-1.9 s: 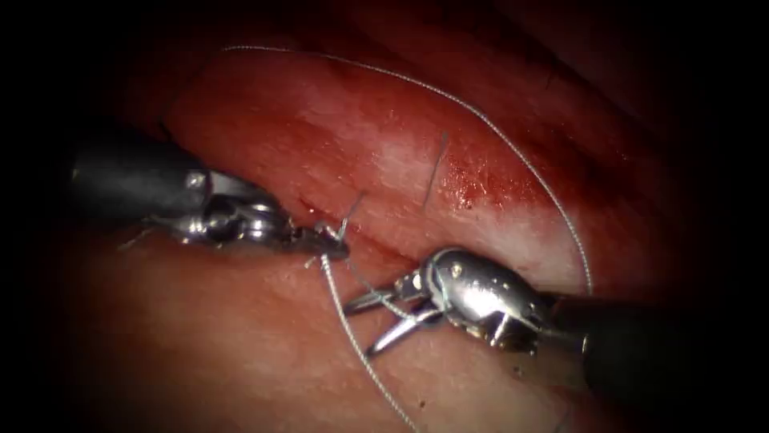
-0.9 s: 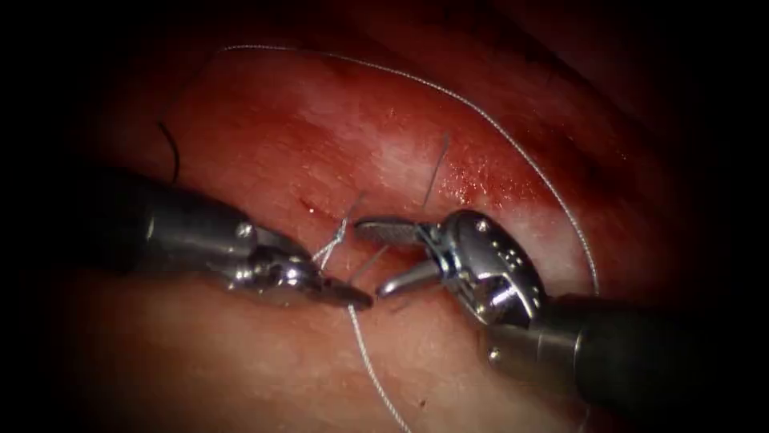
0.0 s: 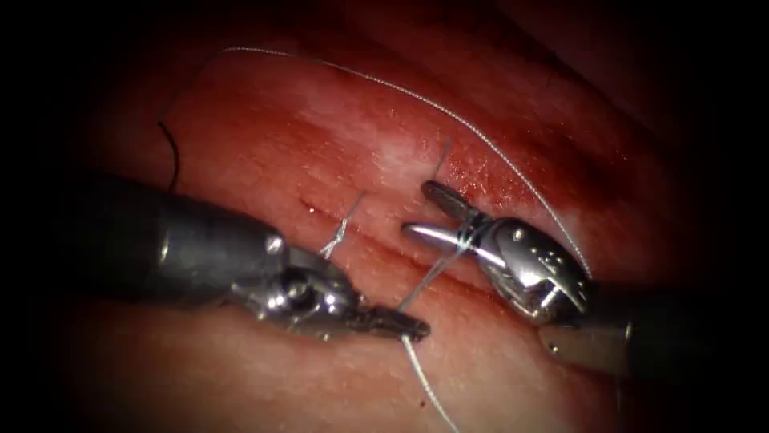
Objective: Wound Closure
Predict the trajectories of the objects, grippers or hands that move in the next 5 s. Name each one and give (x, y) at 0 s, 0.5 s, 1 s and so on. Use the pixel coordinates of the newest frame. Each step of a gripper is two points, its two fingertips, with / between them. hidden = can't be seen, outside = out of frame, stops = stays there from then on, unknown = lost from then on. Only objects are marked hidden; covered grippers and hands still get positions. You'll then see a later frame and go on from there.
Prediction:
pale blue suture thread: (434, 224) (439, 220) (440, 218) (439, 217) (434, 203) (423, 184) (392, 174) (392, 172) (392, 172) (383, 177) (372, 203)
left gripper: (429, 326)/(425, 336) (443, 284)/(440, 295) (443, 274)/(440, 284) (401, 226)/(397, 239) (388, 111)/(384, 126) (428, 36)/(424, 49) outside outside outside outside (382, 60)/(381, 75)
right gripper: (424, 186)/(404, 229) (448, 167)/(422, 202) (443, 147)/(410, 182) (438, 171)/(427, 183) (420, 238)/(414, 244) (408, 275)/(401, 283) (382, 337)/(375, 344) (367, 373)/(359, 381) (364, 395)/(356, 404) (370, 406)/(363, 414) (389, 408)/(384, 414)

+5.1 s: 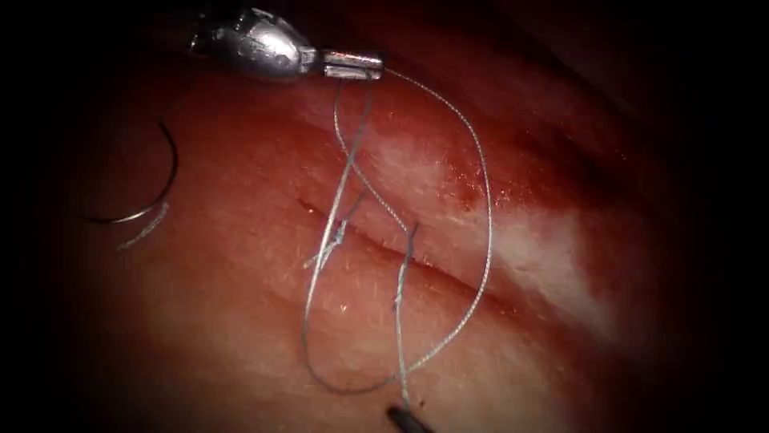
pale blue suture thread: (370, 209) (361, 225) (364, 235) (368, 236) (365, 235) (370, 231) (373, 234) (373, 237) (376, 241) stops
left gripper: (382, 60)/(381, 75) (329, 132)/(324, 148) (352, 177)/(348, 192) (365, 254)/(361, 269) (334, 242)/(333, 257) (326, 188)/(328, 202) (335, 203)/(336, 217) (347, 201)/(346, 214) (373, 211)/(372, 224) (374, 210)/(373, 222) (367, 215)/(367, 227)
right gripper: (393, 408)/(388, 414) (464, 401)/(460, 407) (370, 265)/(368, 274) (305, 200)/(302, 208) (292, 132)/(288, 142) (324, 131)/(321, 141) (353, 169)/(353, 178) (360, 232)/(370, 248) (372, 261)/(402, 301) (368, 299)/(408, 339) (366, 324)/(407, 361)

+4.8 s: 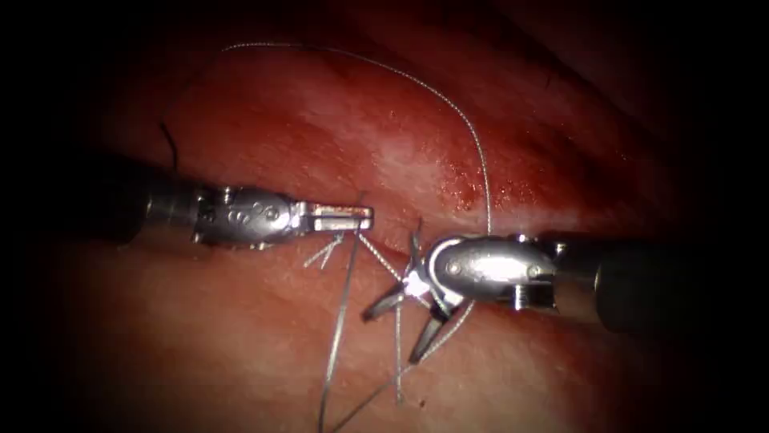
pale blue suture thread: (376, 244) (383, 242) (388, 241) (384, 241) (382, 238) (387, 234) (388, 233) (397, 234) (412, 237) (425, 238) (426, 231)
left gripper: (371, 213)/(371, 225) (359, 220)/(358, 233) (340, 254)/(339, 268) (308, 373)/(306, 388) outside outside outside outside outside (400, 278)/(394, 300) (411, 187)/(403, 207)
right gripper: (364, 316)/(413, 361) (371, 338)/(395, 360) (382, 340)/(388, 346) (401, 286)/(407, 295) (411, 248)/(416, 257) (417, 217)/(420, 227) (409, 202)/(410, 213) (432, 167)/(425, 197) (457, 162)/(447, 203) (442, 186)/(435, 224) (371, 217)/(368, 246)

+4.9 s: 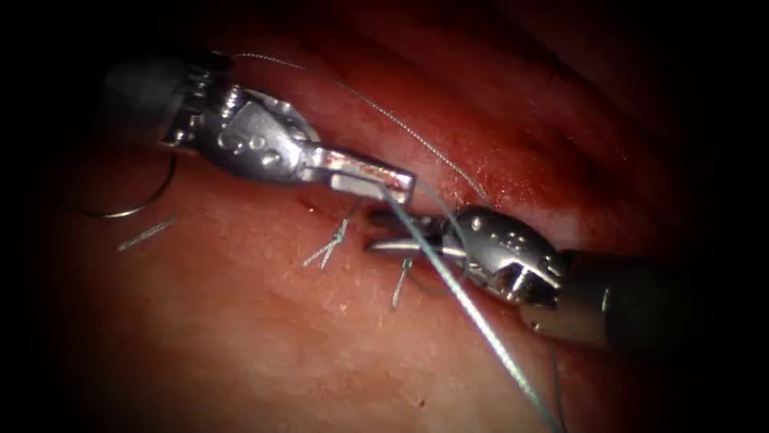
pale blue suture thread: (429, 231) (419, 232) (409, 234) (407, 235) (411, 235) stops
left gripper: (415, 180)/(407, 201) (400, 206)/(393, 222) (385, 233)/(378, 244) (394, 254)/(388, 265) (420, 273)/(413, 286) (446, 292)/(439, 307) (451, 290)/(446, 301) (448, 288)/(443, 302) (448, 287)/(442, 301) (439, 286)/(434, 299) (415, 256)/(409, 270)
right gripper: (369, 216)/(367, 247) (376, 220)/(373, 243) (383, 224)/(380, 240) (397, 225)/(395, 233) (415, 226)/(415, 226) (433, 226)/(435, 218) (428, 247)/(432, 225) (435, 252)/(440, 231) (429, 241)/(435, 220) (420, 228)/(425, 211) (415, 229)/(418, 221)

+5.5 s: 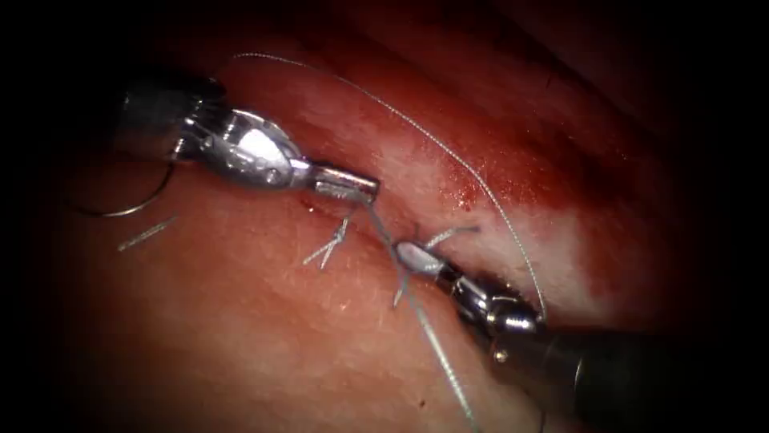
pale blue suture thread: (412, 230) (408, 207) (410, 199) (412, 191) (417, 190) (421, 193) (421, 196) (416, 201) (416, 209) (420, 214) (423, 219)
left gripper: (379, 185)/(374, 201) (371, 97)/(368, 113) (380, 63)/(377, 77) (388, 29)/(387, 41) (406, 21)/(405, 33) (421, 33)/(419, 43) (423, 34)/(421, 45) (417, 23)/(415, 33) (403, 12)/(403, 24) (400, 15)/(400, 29) (401, 22)/(401, 37)
right gripper: (396, 253)/(400, 244) (408, 265)/(405, 278) (395, 281)/(393, 293) (382, 297)/(381, 308) (384, 303)/(383, 313) (391, 308)/(389, 319) (388, 317)/(386, 328) (399, 317)/(383, 373) (447, 299)/(418, 363) (441, 260)/(409, 319) (419, 216)/(387, 270)

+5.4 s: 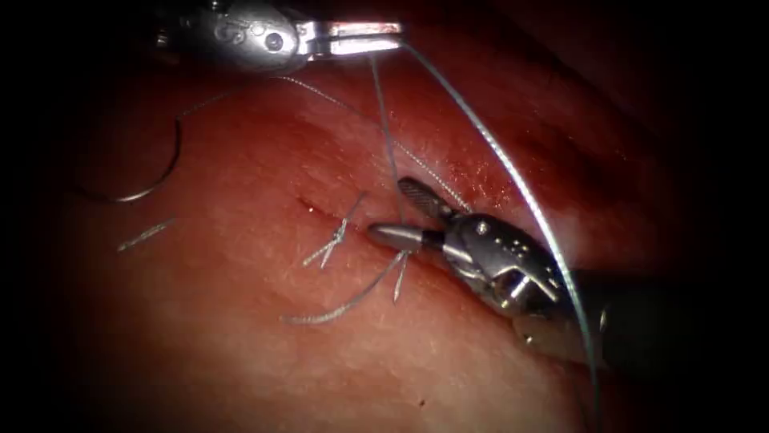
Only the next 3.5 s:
pale blue suture thread: (425, 223) (428, 223) (430, 223) (433, 224) (434, 224) (400, 229) (366, 235) (333, 241)
left gripper: (401, 28)/(401, 43) (411, 35)/(411, 51) (421, 42)/(421, 58) (431, 49)/(431, 65) (434, 54)/(433, 72) outside outside outside
right gripper: (401, 182)/(369, 231) (389, 179)/(358, 227) (377, 176)/(346, 222) (365, 173)/(335, 218) (350, 203)/(346, 212) (390, 196)/(376, 219) (430, 188)/(407, 225) (470, 180)/(437, 232)

